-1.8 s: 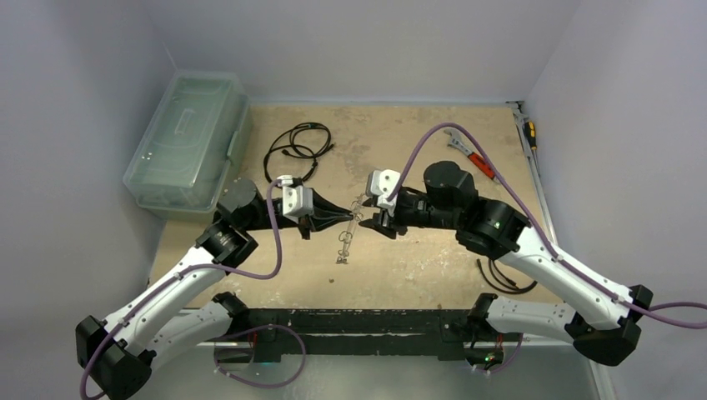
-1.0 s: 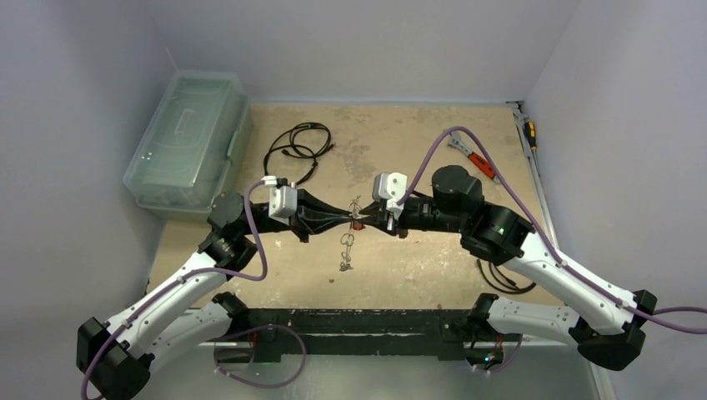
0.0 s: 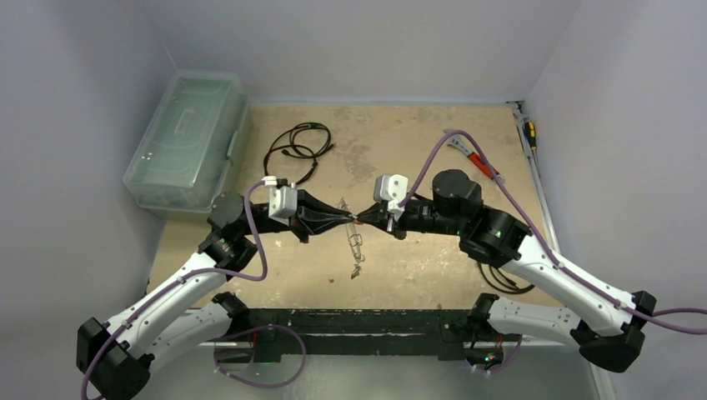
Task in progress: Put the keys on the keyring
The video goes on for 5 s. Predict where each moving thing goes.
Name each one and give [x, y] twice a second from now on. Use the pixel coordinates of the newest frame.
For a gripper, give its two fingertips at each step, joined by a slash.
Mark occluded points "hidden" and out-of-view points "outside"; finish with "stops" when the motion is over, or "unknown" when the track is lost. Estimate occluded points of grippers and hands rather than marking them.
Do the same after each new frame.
key with black tag: [356, 272] [364, 269] [363, 271] [350, 272] [344, 251] [346, 252] [349, 260] [358, 260] [355, 262] [347, 257] [338, 255]
robot's left gripper: [353, 215]/[353, 217] [352, 215]/[352, 217] [352, 215]/[352, 217] [352, 215]/[352, 217] [343, 191]/[348, 216] [349, 202]/[351, 217] [354, 209]/[355, 219] [357, 212]/[357, 219] [358, 217]/[358, 219] [350, 215]/[350, 217] [347, 211]/[348, 213]
robot's right gripper: [357, 217]/[357, 215] [357, 222]/[359, 211] [355, 221]/[356, 214] [352, 218]/[352, 218] [355, 206]/[355, 206] [358, 218]/[358, 218] [359, 220]/[359, 220] [358, 219]/[358, 219] [358, 220]/[359, 217] [359, 216]/[369, 184] [361, 213]/[364, 197]

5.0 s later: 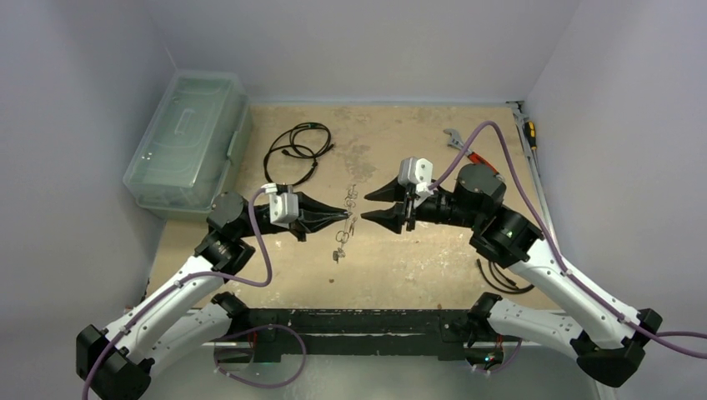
key with black tag: [338, 255] [340, 258] [341, 262] [341, 265] [348, 264] [351, 265] [358, 266] [362, 264] [362, 264] [366, 260] [366, 256]
robot's left gripper: [348, 211]/[348, 213] [347, 211]/[347, 213] [346, 211]/[346, 213] [346, 212]/[346, 214] [345, 211]/[345, 213] [345, 211]/[345, 213] [346, 212]/[347, 214] [346, 212]/[347, 214] [347, 212]/[347, 214] [339, 190]/[345, 223] [340, 185]/[344, 207]
robot's right gripper: [361, 213]/[365, 196] [354, 215]/[355, 205] [353, 217]/[354, 215] [352, 222]/[354, 210] [349, 226]/[350, 212] [350, 224]/[352, 210] [351, 220]/[353, 208] [350, 216]/[351, 210] [348, 214]/[349, 213] [348, 211]/[348, 211] [350, 200]/[350, 200]

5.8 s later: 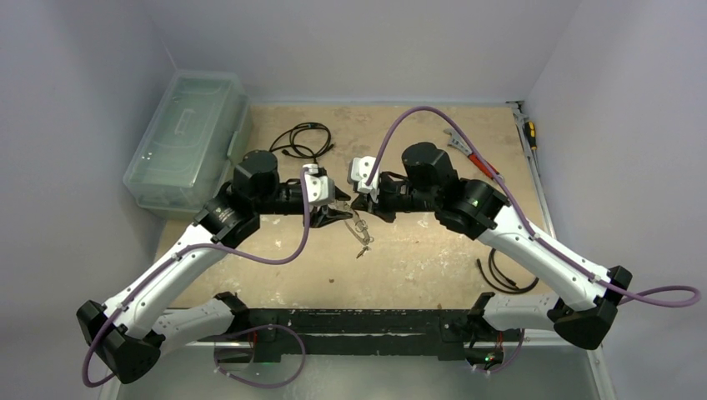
large metal keyring plate with small rings: [351, 220] [353, 218] [351, 217] [348, 219] [344, 223] [345, 219] [351, 218] [353, 217] [352, 209] [348, 199] [340, 200]
key with black tag: [361, 252] [368, 252] [370, 248] [374, 245] [361, 253] [368, 250] [377, 243] [383, 240] [360, 240] [350, 233] [347, 228]
key with red tag: [357, 215] [356, 216] [356, 216] [358, 212] [357, 206] [357, 204] [358, 201] [360, 195] [361, 191] hidden hidden
robot's left gripper: [352, 199]/[353, 214] [351, 206]/[351, 209] [345, 209]/[345, 211] [346, 204]/[346, 206] [349, 201]/[350, 203] [349, 202]/[349, 204] [349, 202]/[349, 204] [349, 203]/[350, 205] [338, 176]/[350, 219] [288, 156]/[320, 183] [264, 155]/[300, 174]
robot's right gripper: [352, 204]/[352, 204] [351, 205]/[351, 205] [359, 210]/[363, 194] [353, 212]/[355, 195] [347, 214]/[349, 198] [349, 219]/[350, 209] [354, 210]/[354, 209] [357, 199]/[357, 199] [363, 188]/[363, 188] [359, 188]/[359, 188] [335, 182]/[335, 181]

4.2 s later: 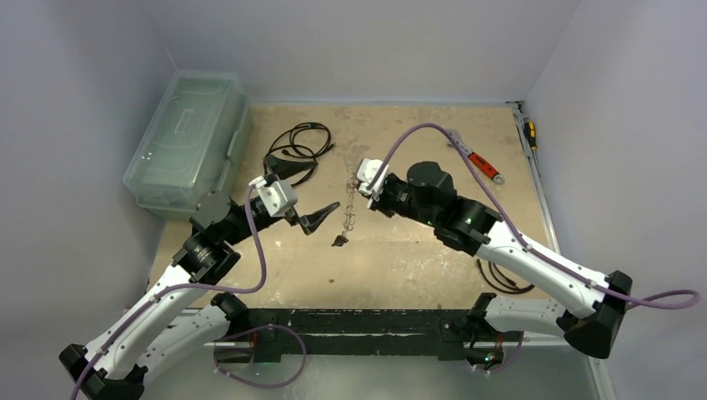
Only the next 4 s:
large metal keyring plate with small rings: [351, 202] [346, 197] [335, 202] [325, 208] [329, 213] [333, 218] stops
key with black tag: [339, 240] [360, 228] [336, 228] [311, 229] stops
key with red tag: [360, 190] hidden hidden hidden hidden hidden hidden hidden [366, 238]
robot's left gripper: [317, 163]/[339, 202] [275, 154]/[309, 177] [260, 155]/[297, 173] [260, 155]/[296, 173] [262, 155]/[297, 174] [263, 156]/[297, 174] [261, 156]/[297, 174] [257, 160]/[296, 170] [263, 165]/[301, 176]
robot's right gripper: [361, 187]/[361, 187] [350, 185]/[350, 185] [322, 177]/[322, 177] [337, 208]/[337, 208] [358, 228]/[358, 228] [369, 241]/[371, 239] [358, 219]/[383, 203] [377, 173]/[408, 165] [388, 198]/[414, 187]

